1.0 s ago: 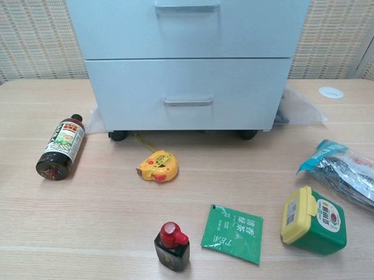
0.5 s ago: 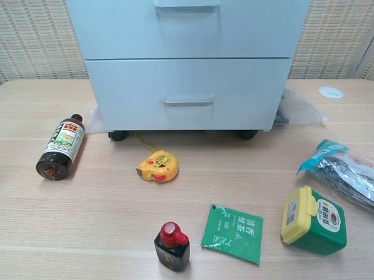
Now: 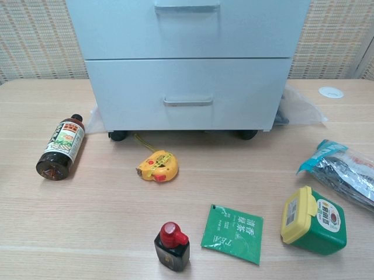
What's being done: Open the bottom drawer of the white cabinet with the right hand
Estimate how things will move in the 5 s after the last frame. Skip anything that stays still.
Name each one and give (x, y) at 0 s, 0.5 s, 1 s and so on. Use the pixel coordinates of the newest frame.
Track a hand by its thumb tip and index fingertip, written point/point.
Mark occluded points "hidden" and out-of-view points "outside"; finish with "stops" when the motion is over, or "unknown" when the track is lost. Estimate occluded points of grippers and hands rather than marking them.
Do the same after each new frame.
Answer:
white drawer with handle: (188, 93) (188, 93) (188, 93) (188, 93) (188, 93) (188, 97) (189, 104) (189, 108) (189, 112) (189, 118) (189, 121)
right robot hand: outside (341, 111)/(296, 72) (262, 118)/(227, 90) (238, 120)/(207, 96) (228, 121)/(198, 99) (227, 131)/(197, 108) (229, 143)/(196, 119) (232, 152)/(196, 127) (236, 161)/(197, 135) (240, 173)/(197, 145) (244, 178)/(197, 151)

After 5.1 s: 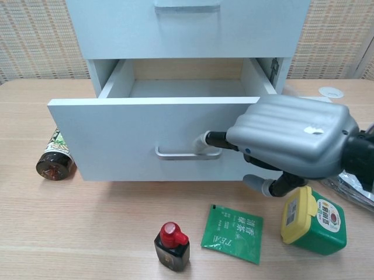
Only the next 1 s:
right robot hand: (244, 178)/(198, 152) (294, 142)/(236, 96) outside

